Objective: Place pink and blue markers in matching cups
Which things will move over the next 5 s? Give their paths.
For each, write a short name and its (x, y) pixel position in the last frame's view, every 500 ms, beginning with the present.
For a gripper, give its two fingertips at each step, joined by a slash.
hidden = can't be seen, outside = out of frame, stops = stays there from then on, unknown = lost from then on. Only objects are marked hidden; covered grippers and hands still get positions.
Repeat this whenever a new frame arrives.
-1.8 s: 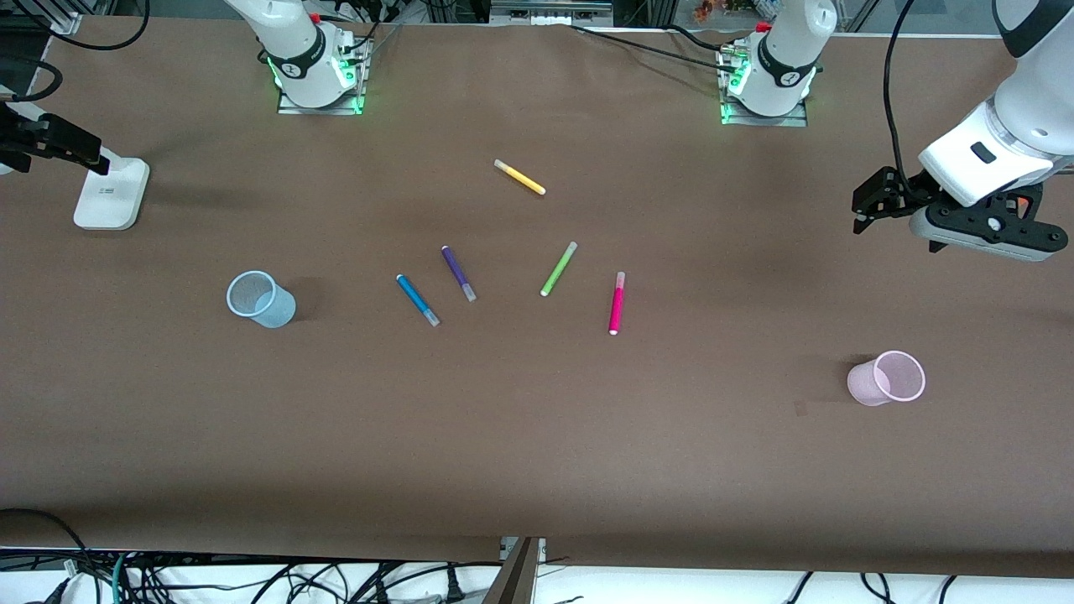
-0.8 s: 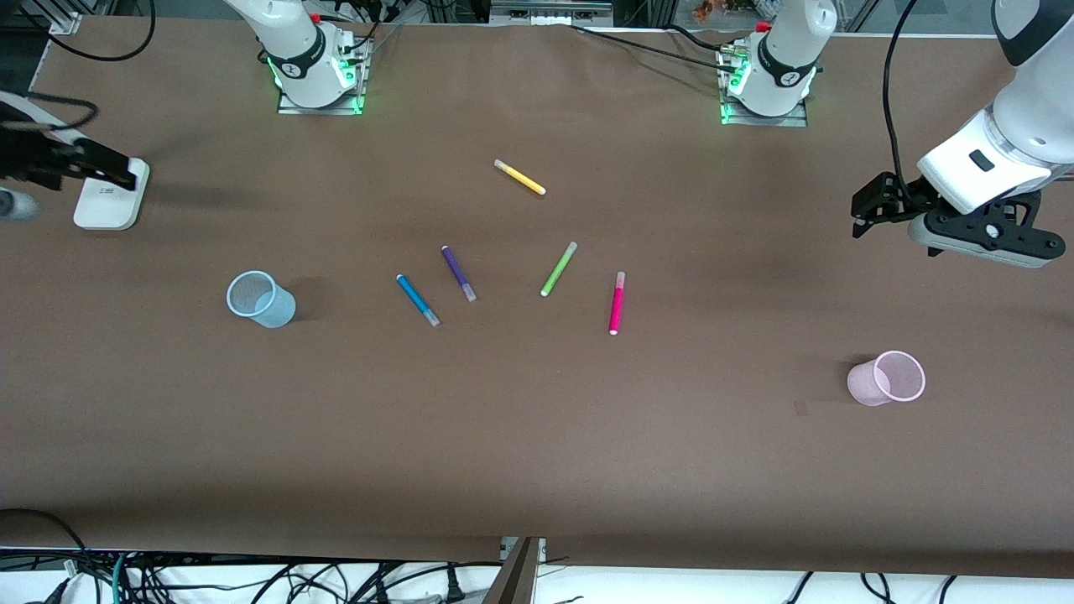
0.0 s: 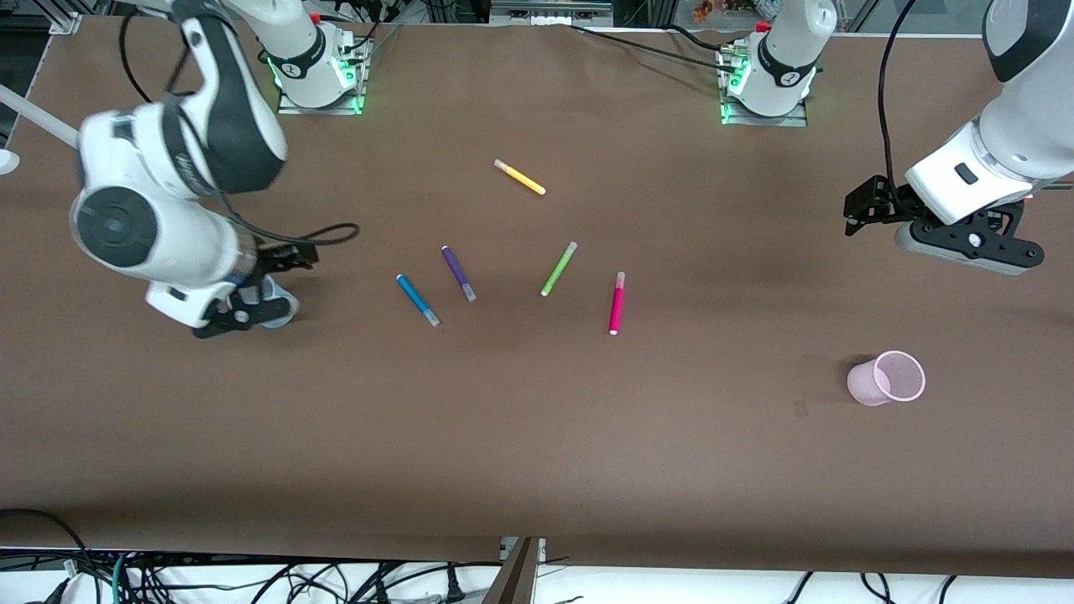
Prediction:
blue marker: (418, 300) (418, 300) hidden hidden hidden hidden hidden hidden (248, 322) (252, 315) (255, 307)
robot's left gripper: (850, 229)/(917, 245) (821, 230)/(885, 246) (713, 265)/(771, 277) (634, 285)/(684, 293) (610, 283)/(655, 289) (612, 291)/(656, 296) (601, 297)/(644, 302) (603, 300)/(645, 305) (600, 301)/(637, 306) (613, 309)/(627, 311) (624, 316)/(632, 317)
robot's right gripper: (249, 279)/(305, 264) (333, 305)/(381, 285) (384, 324)/(426, 303) (404, 336)/(443, 314) (407, 334)/(442, 315) (421, 329)/(429, 324) (393, 323)/(400, 317) (320, 309)/(326, 302) (297, 316)/(300, 307) (264, 301)/(263, 292) (259, 295)/(257, 286)

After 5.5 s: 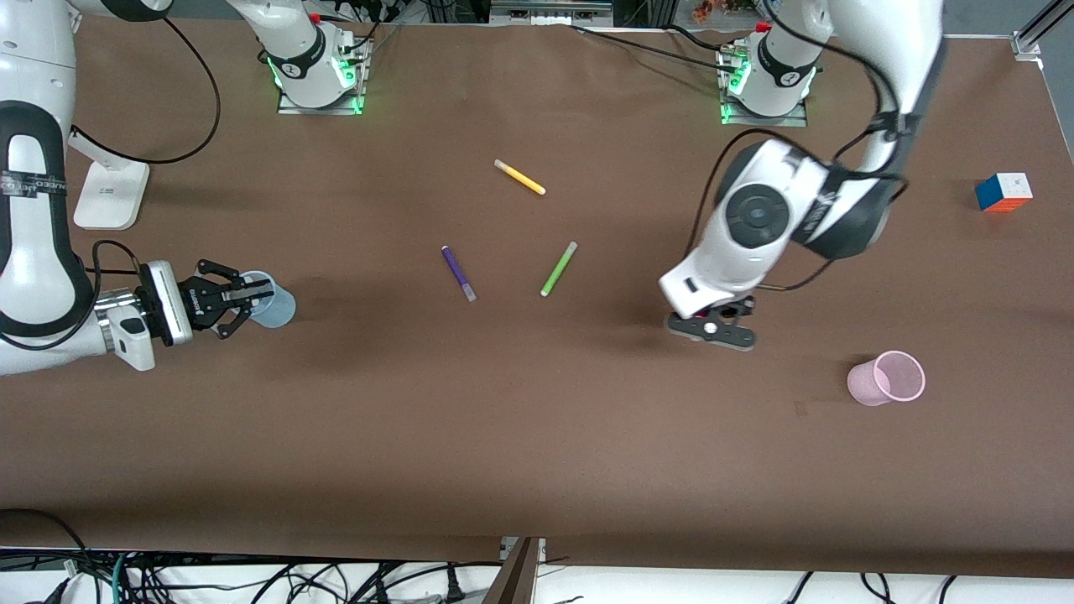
pink marker: hidden (851, 344) (886, 369) (904, 384) (903, 385) (900, 384) (893, 379) (887, 374) stops
robot's left gripper: (692, 310)/(702, 313) (817, 333)/(827, 339) (883, 366)/(892, 375) (902, 392)/(910, 402) (883, 398)/(889, 407) (881, 382)/(886, 391) (870, 375)/(875, 384) (870, 365)/(886, 393) (879, 357)/(910, 403) (876, 301)/(921, 343) (861, 237)/(921, 260)
robot's right gripper: (272, 292)/(269, 283) (265, 298)/(260, 280) (236, 320)/(232, 270) (238, 317)/(260, 279) (237, 299)/(287, 277) (117, 241)/(183, 228) (13, 177)/(89, 174) (45, 172)/(117, 173) (62, 175)/(132, 176) (60, 176)/(129, 179) (50, 177)/(121, 179)

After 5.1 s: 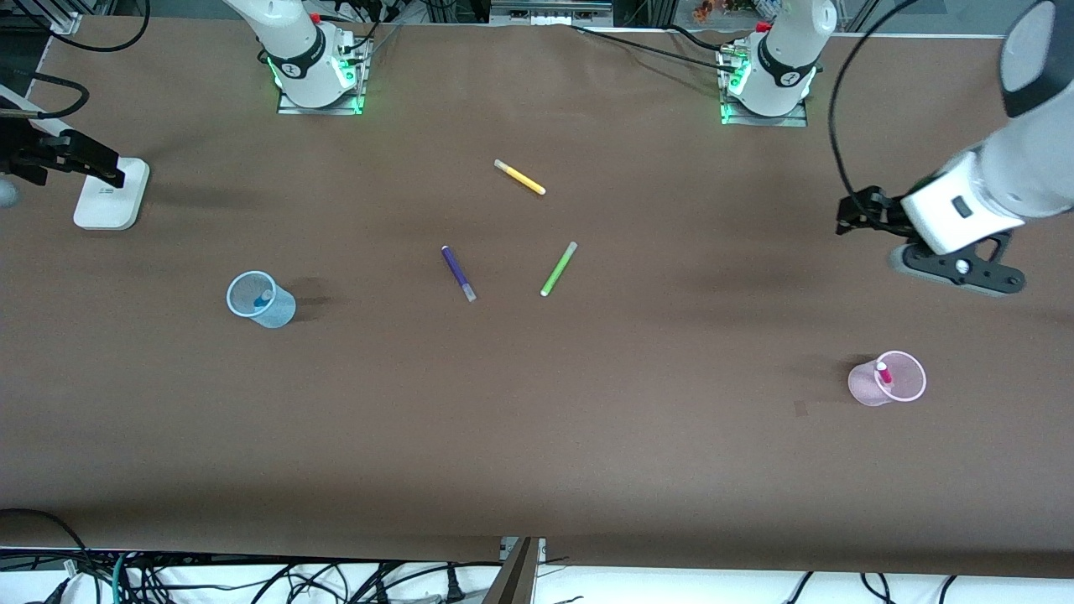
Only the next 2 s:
robot's left gripper: (840, 227)/(903, 243) (794, 208)/(859, 220) (784, 199)/(851, 213) (825, 209)/(895, 226) (831, 210)/(902, 227)

